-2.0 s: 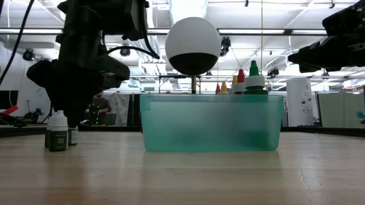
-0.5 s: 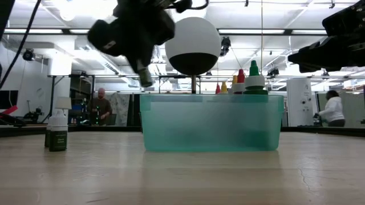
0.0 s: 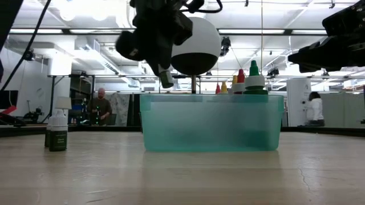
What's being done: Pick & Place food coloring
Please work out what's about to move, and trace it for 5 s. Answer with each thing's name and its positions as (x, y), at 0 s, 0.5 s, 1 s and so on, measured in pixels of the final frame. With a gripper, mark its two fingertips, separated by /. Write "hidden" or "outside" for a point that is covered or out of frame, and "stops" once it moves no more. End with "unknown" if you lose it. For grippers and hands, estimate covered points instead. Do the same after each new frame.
small white-capped food coloring bottle: (164, 75) (158, 77) (163, 93) (169, 102) hidden hidden hidden hidden hidden hidden hidden
robot's left gripper: (162, 73)/(165, 71) (155, 77)/(156, 74) (162, 91)/(162, 89) (172, 96)/(171, 95) (167, 100)/(166, 100) (165, 110)/(164, 109) (161, 118)/(160, 118) (165, 123)/(164, 123) (160, 129)/(159, 130) stops

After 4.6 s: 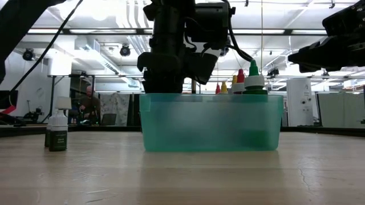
robot's left gripper: (162, 129)/(160, 129) (161, 129)/(160, 129) (162, 129)/(160, 130) (164, 119)/(162, 119) (170, 93)/(168, 90) (171, 65)/(169, 59) (154, 56)/(149, 50) (106, 65)/(96, 58) (67, 81)/(50, 77) (69, 76)/(52, 72) (76, 66)/(56, 63)

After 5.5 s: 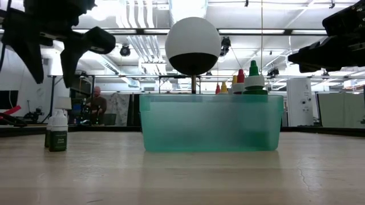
small white-capped food coloring bottle: (52, 130) (52, 130) (52, 130) (52, 130) (53, 130) (63, 119) (98, 89) (134, 73) (146, 81) (159, 89) (167, 95)
robot's left gripper: (67, 83)/(45, 82) (68, 107)/(46, 107) (66, 123)/(44, 125) (67, 131)/(46, 133) (64, 132)/(50, 133) (60, 130)/(52, 131) (106, 82)/(100, 82) (142, 72)/(138, 71) (170, 69)/(167, 67) (170, 81)/(169, 79) (168, 97)/(167, 96)

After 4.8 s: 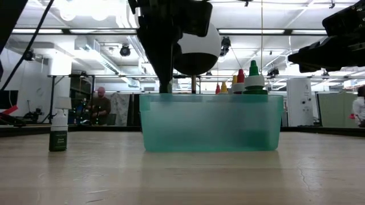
small white-capped food coloring bottle: (166, 94) (168, 98) (171, 102) (177, 102) (199, 101) (202, 121) hidden hidden hidden hidden hidden
robot's left gripper: (168, 88)/(168, 86) (166, 104)/(165, 104) (170, 106)/(169, 106) (179, 94)/(179, 93) (203, 92)/(202, 91) (203, 109)/(202, 109) (206, 123)/(205, 123) (207, 124)/(206, 125) (211, 120)/(210, 121) (201, 118)/(200, 119) (201, 124)/(200, 125)

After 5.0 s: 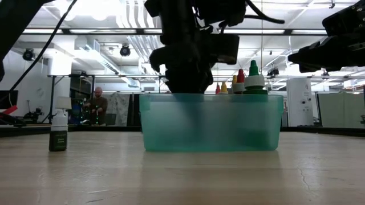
robot's left gripper: (201, 124)/(200, 125) (201, 126)/(200, 127) (201, 126)/(200, 127) (202, 126)/(199, 127) (202, 126)/(199, 127) (201, 112)/(197, 113) (201, 89)/(198, 88) (169, 52)/(164, 49) (127, 25)/(127, 25) (80, 9)/(80, 9) (45, 4)/(45, 4)

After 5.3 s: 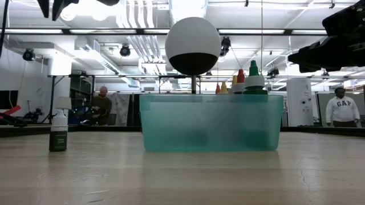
robot's left gripper: (50, 15)/(50, 15) (63, 21)/(63, 21) (80, 39)/(80, 39) (77, 74)/(77, 74) (66, 94)/(66, 94) (83, 97)/(64, 96) (88, 98)/(62, 96) (84, 107)/(57, 106) (85, 111)/(59, 110) (71, 123)/(42, 121) (75, 133)/(45, 132)

